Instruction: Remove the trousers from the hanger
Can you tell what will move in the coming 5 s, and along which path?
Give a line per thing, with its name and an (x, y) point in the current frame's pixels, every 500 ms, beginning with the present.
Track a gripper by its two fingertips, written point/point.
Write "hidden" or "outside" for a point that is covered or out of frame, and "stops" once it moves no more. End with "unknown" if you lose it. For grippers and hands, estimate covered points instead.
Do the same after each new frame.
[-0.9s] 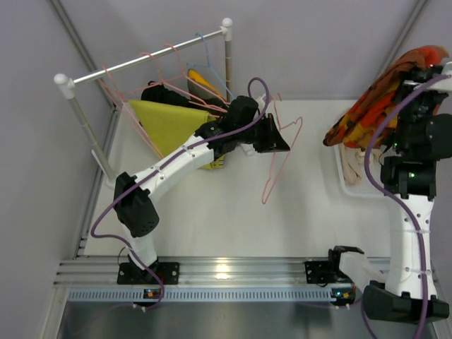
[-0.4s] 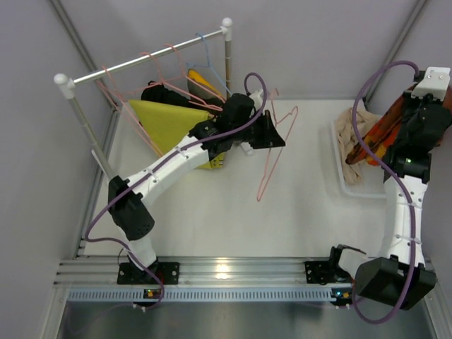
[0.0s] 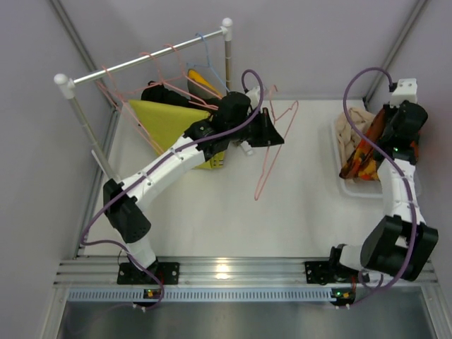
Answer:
orange camouflage trousers: (378, 147) (364, 146) stops
pink wire hanger: (275, 141) (276, 138) (247, 147) (176, 148) (124, 164) (112, 141) (115, 117) (112, 114) (110, 116) (124, 120) (129, 117)
robot's left gripper: (283, 141)/(283, 141) (284, 140)/(284, 140) (251, 156)/(251, 156) (182, 157)/(182, 157) (137, 176)/(137, 176) (122, 133)/(122, 133) (121, 111)/(121, 111) (117, 109)/(117, 109) (116, 112)/(117, 112) (104, 126)/(125, 117) (104, 138)/(133, 134)
robot's right gripper: (406, 111)/(408, 111) (365, 113)/(393, 111) (375, 100)/(413, 94) (365, 109)/(399, 104) (360, 105)/(392, 101) (361, 103)/(394, 98) (361, 102)/(394, 97) (361, 102)/(394, 97) (361, 102)/(395, 97) (360, 103)/(394, 98) (355, 108)/(387, 103)

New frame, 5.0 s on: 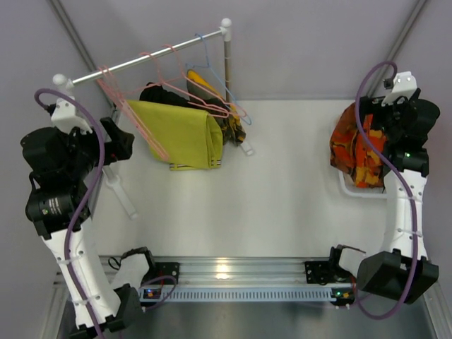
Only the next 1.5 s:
robot's left gripper: (102, 139)/(132, 134) (177, 114)/(199, 120) (266, 129)/(286, 144) (258, 139)/(279, 151)
robot's right gripper: (356, 108)/(389, 102) (340, 119)/(369, 113) (330, 128)/(357, 121) (319, 155)/(342, 146)

